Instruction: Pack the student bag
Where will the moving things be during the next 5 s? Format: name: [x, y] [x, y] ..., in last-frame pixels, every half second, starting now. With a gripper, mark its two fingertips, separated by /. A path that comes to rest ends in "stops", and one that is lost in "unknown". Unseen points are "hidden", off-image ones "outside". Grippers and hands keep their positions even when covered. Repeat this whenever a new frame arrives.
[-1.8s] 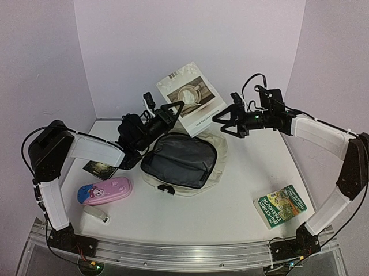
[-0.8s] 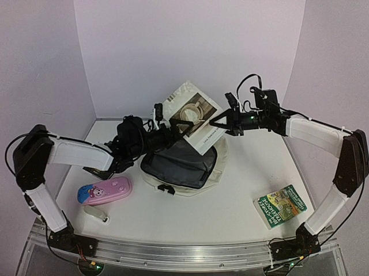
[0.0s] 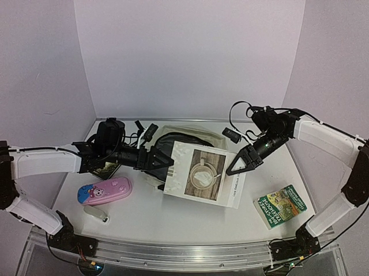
white book with coffee cup cover: [205, 175] [200, 174] [188, 168] [156, 159] [124, 150] [119, 151] [120, 155] [119, 155] [120, 154] [133, 157] [152, 160]
cream backpack with grey lining: [184, 161] [184, 161] [184, 161] [184, 161] [184, 161] [184, 161] [184, 161] [184, 161] [185, 158] [186, 156] [190, 155]
left gripper: [174, 162]/[170, 169] [180, 169]/[178, 174] [169, 168]/[168, 172] [144, 160]/[143, 165] [118, 152]/[119, 158] [113, 152]/[115, 158] [114, 156]/[116, 162] [114, 156]/[115, 163] [114, 156]/[116, 163] [126, 159]/[127, 165] [143, 161]/[144, 167]
right gripper: [227, 173]/[228, 177] [222, 172]/[223, 175] [214, 167]/[216, 171] [196, 162]/[202, 167] [178, 158]/[187, 163] [176, 158]/[186, 164] [176, 161]/[186, 167] [170, 165]/[181, 170] [174, 165]/[183, 169] [179, 156]/[186, 159] [186, 143]/[190, 146]

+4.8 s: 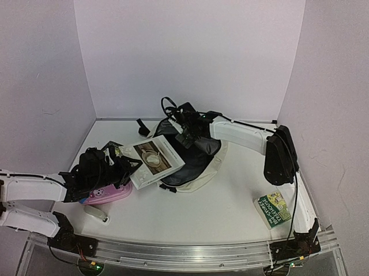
white book with coffee cup cover: [152, 160] [152, 160] [174, 151] [186, 148] [193, 152] [198, 148] [200, 150] [202, 150] [208, 145] stops
cream backpack with grey lining: [187, 155] [193, 155] [191, 157] [192, 158] [192, 158] [191, 158] [192, 157] [194, 156] [200, 153] stops
left gripper: [142, 162]/[143, 168] [144, 160]/[145, 166] [165, 150]/[166, 156] [180, 146]/[181, 152] [184, 149]/[183, 156] [187, 147]/[185, 153] [187, 149]/[183, 155] [184, 145]/[179, 152] [176, 138]/[165, 146] [178, 139]/[165, 147] [184, 144]/[170, 150]
right gripper: [182, 144]/[186, 147] [191, 142]/[195, 144] [190, 141]/[194, 143] [189, 141]/[193, 143] [190, 140]/[193, 141] [190, 140]/[193, 141] [193, 137]/[196, 139] [194, 139]/[198, 140] [194, 144]/[204, 144] [234, 165]/[244, 164] [284, 192]/[293, 190]

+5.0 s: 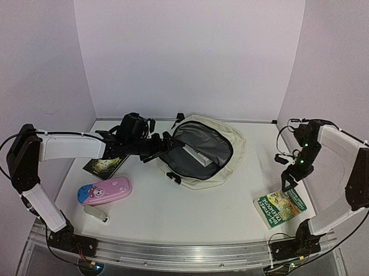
green Treehouse paperback: [280, 206] [280, 206] [268, 205] [240, 206] [234, 208] [232, 209] [231, 210] [227, 208] [215, 205] [210, 204] [205, 205]
left gripper: [184, 144]/[170, 150] [184, 144]/[170, 150] [181, 147]/[165, 154] [178, 164]/[162, 172] [191, 186]/[179, 191] [207, 202]/[197, 206] [213, 208]/[204, 210] [210, 205]/[206, 210] [199, 203]/[195, 208] [193, 204]/[189, 209] [186, 205]/[182, 209]
right gripper: [284, 191]/[292, 188] [293, 203]/[300, 212] [279, 202]/[284, 212] [253, 199]/[256, 208] [248, 201]/[251, 206] [246, 201]/[250, 201] [246, 203]/[251, 201] [243, 197]/[247, 194] [238, 190]/[241, 189] [232, 192]/[236, 191] [225, 192]/[229, 192]

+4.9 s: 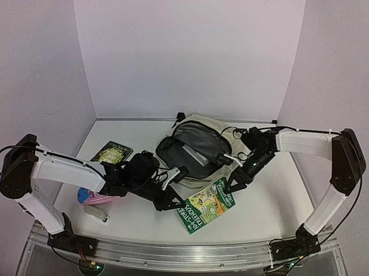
green Treehouse paperback: [205, 205] [206, 200] [200, 194] [193, 173] [190, 165] [188, 164] [185, 165] [173, 165] [153, 159] [140, 159] [138, 162]
left gripper: [186, 205]/[182, 209] [188, 202]/[184, 207] [181, 191]/[177, 197] [171, 172]/[166, 179] [176, 172]/[172, 181] [179, 174]/[176, 183] [175, 169]/[174, 177] [164, 166]/[164, 173] [146, 161]/[147, 168] [135, 161]/[137, 168] [134, 164]/[135, 171]
right gripper: [225, 192]/[229, 193] [219, 188]/[223, 190] [217, 185]/[221, 188] [210, 166]/[214, 171] [209, 158]/[212, 164] [208, 158]/[211, 163] [207, 160]/[210, 166] [204, 155]/[209, 158] [197, 151]/[204, 154] [193, 151]/[202, 155] [196, 153]/[202, 157]

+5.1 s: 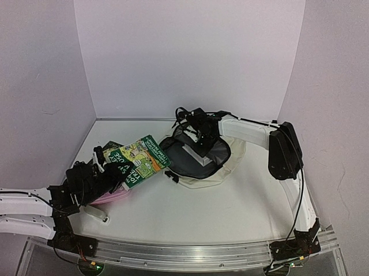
white book with coffee cup cover: [210, 144] [200, 151] [196, 156] [194, 159] [192, 161] [192, 162] [192, 162] [193, 163] [193, 163] [203, 160] [205, 156]
cream backpack with grey lining: [201, 152] [195, 159] [192, 163] [190, 165] [188, 166] [187, 167] [187, 167] [187, 168] [187, 168] [189, 167] [194, 164]
green Treehouse paperback: [138, 162] [147, 171] [162, 166] [171, 162] [176, 162] [177, 162] [175, 164] [180, 162] [181, 163] [196, 160] [202, 154]
left gripper: [134, 164]/[135, 171] [142, 172]/[142, 179] [156, 167]/[156, 174] [169, 160]/[168, 168] [180, 156]/[179, 164] [178, 154]/[176, 163] [168, 167]/[165, 173] [177, 156]/[173, 166] [165, 166]/[161, 173] [180, 160]/[174, 168] [150, 146]/[137, 160]
right gripper: [197, 154]/[202, 157] [198, 146]/[202, 148] [197, 146]/[201, 148] [195, 147]/[198, 149] [192, 149]/[196, 150] [191, 149]/[195, 151] [191, 150]/[195, 151] [190, 152]/[194, 154] [190, 154]/[194, 155] [192, 153]/[196, 155] [198, 152]/[202, 154]

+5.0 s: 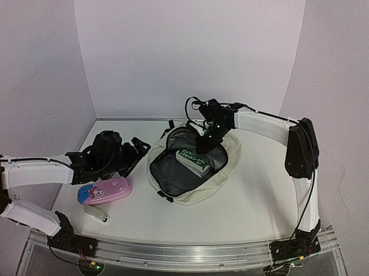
white book with coffee cup cover: [205, 156] [210, 150] [219, 149] [233, 153] stops
cream backpack with grey lining: [194, 164] [202, 160] [212, 159] [225, 161] stops
green Treehouse paperback: [202, 154] [209, 148] [219, 147] [234, 151] stops
dark book with yellow-green cover art: [108, 160] [108, 160] [108, 160] [108, 160] [110, 160] [112, 159] [124, 156] [126, 157] [126, 157] [126, 157] [132, 156]
left gripper: [150, 146]/[137, 160] [113, 152]/[97, 175] [102, 144]/[85, 169] [107, 142]/[88, 163] [113, 139]/[94, 158] [120, 135]/[101, 153] [146, 134]/[123, 148] [126, 137]/[103, 154] [120, 144]/[98, 161] [114, 149]/[93, 165] [117, 151]/[100, 163]
right gripper: [198, 152]/[202, 154] [208, 150]/[212, 151] [221, 150]/[225, 151] [233, 156]/[241, 156] [222, 154]/[230, 153] [208, 150]/[218, 150] [202, 149]/[211, 149] [179, 149]/[189, 149] [165, 155]/[175, 156] [157, 158]/[168, 159] [153, 155]/[163, 158]

